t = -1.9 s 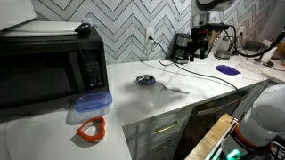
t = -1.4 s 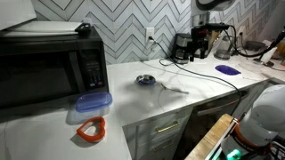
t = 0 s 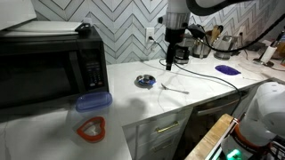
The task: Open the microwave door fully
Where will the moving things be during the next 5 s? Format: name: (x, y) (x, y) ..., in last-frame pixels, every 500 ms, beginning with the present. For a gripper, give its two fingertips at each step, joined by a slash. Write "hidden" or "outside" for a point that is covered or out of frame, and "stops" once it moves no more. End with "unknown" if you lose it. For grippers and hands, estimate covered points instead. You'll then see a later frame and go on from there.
black microwave door: (37, 76) (37, 76) (37, 76) (37, 76) (37, 76) (37, 76) (37, 76) (37, 77) (37, 78) (35, 81) (31, 88)
plastic container with blue lid: (94, 105) (94, 105) (94, 105) (94, 105) (94, 105) (94, 105) (94, 105) (94, 105) (94, 105) (94, 109) (94, 116)
red heart-shaped cookie cutter: (92, 129) (92, 129) (92, 129) (92, 129) (92, 129) (92, 129) (92, 129) (92, 129) (92, 129) (93, 130) (98, 140)
gripper: (170, 61)/(168, 70) (150, 61)/(148, 68) (149, 60)/(147, 67) (125, 62)/(121, 69) (105, 66)/(98, 73) (91, 64)/(84, 72) (84, 63)/(76, 71) (80, 67)/(75, 71) (79, 67)/(78, 69) (77, 72)/(76, 74) (61, 93)/(60, 96)

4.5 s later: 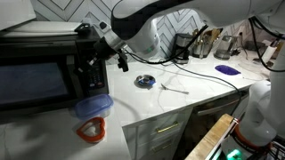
black microwave door: (36, 80) (31, 88) (28, 93) (30, 91) (31, 88) (32, 87) (32, 87) (32, 87) (32, 87) (29, 92) (21, 108)
plastic container with blue lid: (94, 108) (94, 116) (94, 121) stops
red heart-shaped cookie cutter: (92, 130) (98, 140) (102, 147) stops
gripper: (77, 71)/(76, 73) (62, 91)/(62, 94) (59, 96)/(57, 107) (70, 82)/(65, 89) (85, 67)/(79, 71) (93, 44)/(83, 47) (92, 41)/(79, 47) (82, 49)/(74, 53) (65, 54)/(64, 54) (48, 56)/(48, 56) (27, 71)/(26, 71)

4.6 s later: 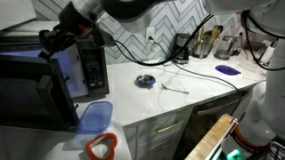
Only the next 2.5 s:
black microwave door: (28, 93) (20, 112) (12, 130) (4, 147) (3, 151) (3, 151)
gripper: (44, 58)/(44, 58) (20, 75)/(20, 75) (1, 83)/(1, 83) (54, 68)/(49, 69) (104, 42)/(95, 44) (142, 28)/(136, 30)

